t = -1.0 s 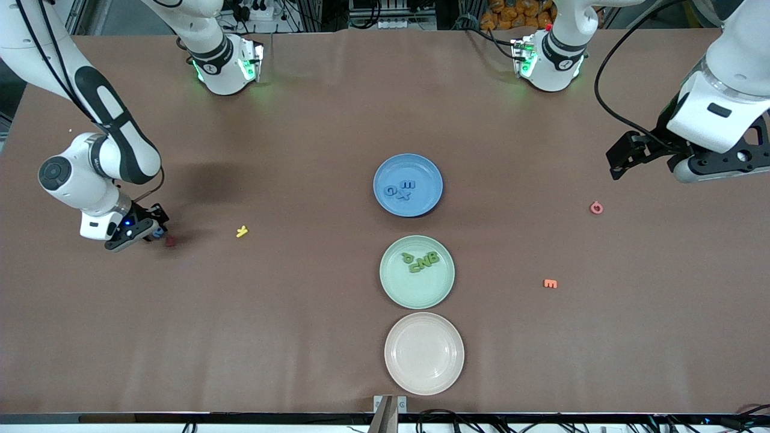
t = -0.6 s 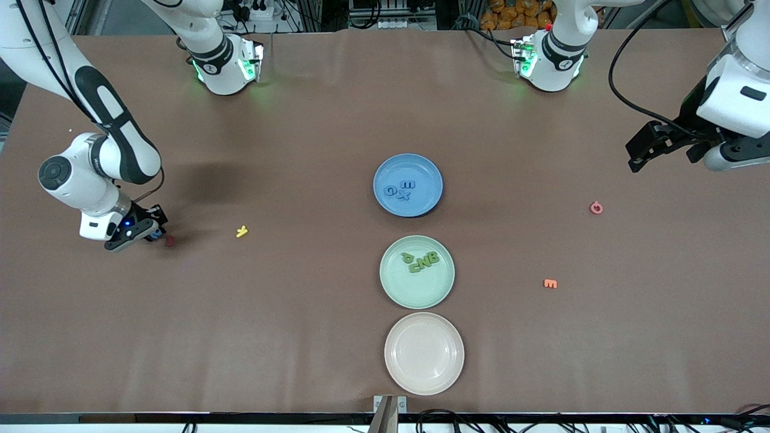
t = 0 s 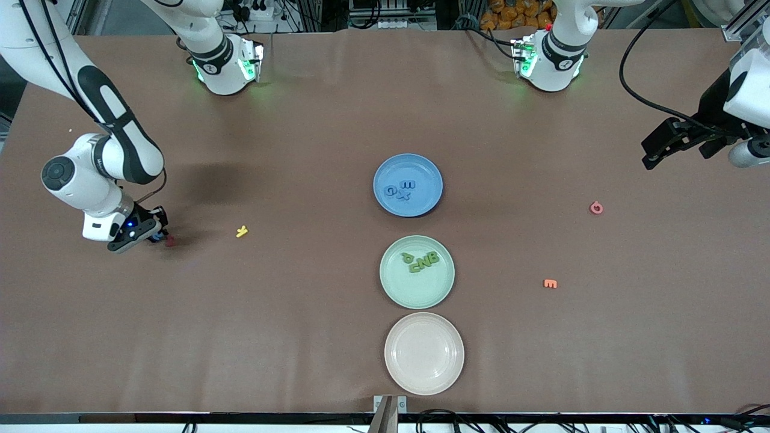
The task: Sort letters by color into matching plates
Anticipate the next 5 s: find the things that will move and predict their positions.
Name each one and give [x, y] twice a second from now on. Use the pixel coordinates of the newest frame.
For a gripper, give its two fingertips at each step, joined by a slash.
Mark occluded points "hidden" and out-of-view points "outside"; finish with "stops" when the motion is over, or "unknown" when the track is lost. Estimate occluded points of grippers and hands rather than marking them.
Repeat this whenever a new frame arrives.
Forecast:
small blue letter: [156, 237] [158, 237] hidden hidden hidden hidden hidden [399, 186] stops
robot's left gripper: [648, 166]/[699, 155] [654, 161]/[706, 152] [661, 145]/[719, 143] [646, 132]/[703, 132] [649, 136]/[705, 134] [637, 152]/[688, 152] [648, 147]/[700, 146] stops
robot's right gripper: [154, 239]/[165, 233] [158, 240]/[169, 234] [173, 240]/[184, 233] [232, 242]/[244, 237] [303, 223]/[315, 219] [365, 191]/[377, 188] [393, 183]/[408, 179] [372, 192]/[402, 184] [276, 234]/[311, 227] [170, 266]/[207, 261] [92, 253]/[136, 249]

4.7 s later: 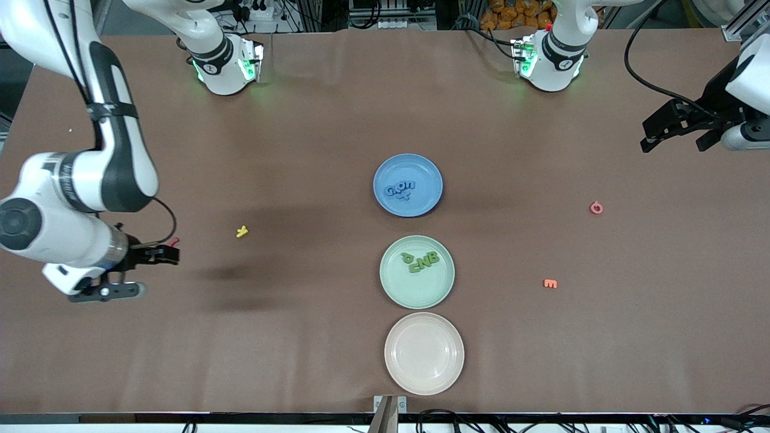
robot's right gripper: [138, 265]/[177, 261] [69, 235]/[116, 231] [2, 146]/[59, 145] [8, 155]/[64, 156] [23, 163]/[76, 164] stops

